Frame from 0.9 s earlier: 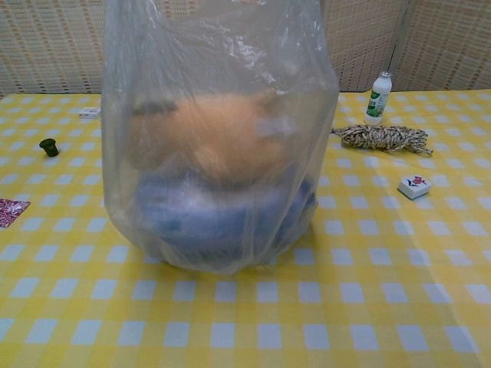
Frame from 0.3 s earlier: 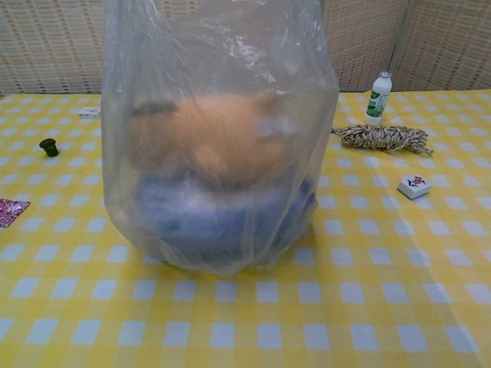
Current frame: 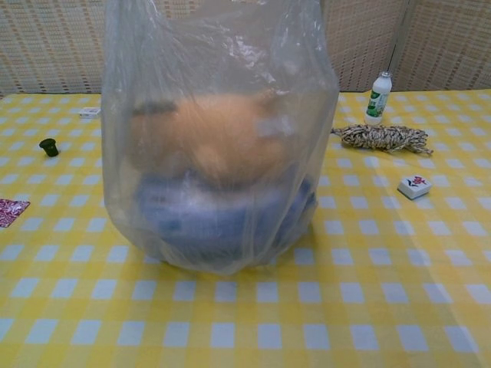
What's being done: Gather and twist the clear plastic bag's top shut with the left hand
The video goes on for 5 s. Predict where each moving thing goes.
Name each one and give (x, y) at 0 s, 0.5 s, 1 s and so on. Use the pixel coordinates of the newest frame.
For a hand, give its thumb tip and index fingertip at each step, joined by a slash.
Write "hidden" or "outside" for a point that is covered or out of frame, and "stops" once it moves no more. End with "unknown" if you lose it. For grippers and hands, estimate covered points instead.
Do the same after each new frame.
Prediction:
five-fingered robot hand: outside (0, 0)/(40, 0) (45, 0)/(113, 3) (69, 0)/(140, 1) (85, 0)/(154, 0) (97, 0)/(168, 0) (118, 0)/(190, 0) (137, 0)/(209, 0) (155, 0)/(228, 0) (174, 0)/(244, 0) (192, 0)/(263, 0)

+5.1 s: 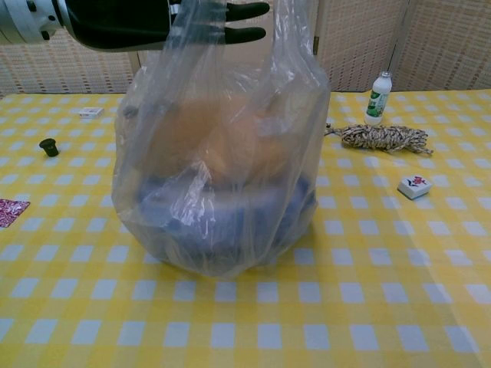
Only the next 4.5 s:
clear plastic bag holding a plush toy and blue pack: (222, 141) (222, 144) (223, 145) (226, 149) (230, 151) (225, 150) (216, 145) (213, 122) (209, 91) (206, 65)
five-fingered robot hand: (196, 0)/(267, 0) (229, 0)/(298, 0) (257, 0)/(326, 0) (299, 0)/(373, 0) (323, 0)/(401, 0) (305, 0)/(353, 0) (265, 0)/(290, 0) outside outside outside

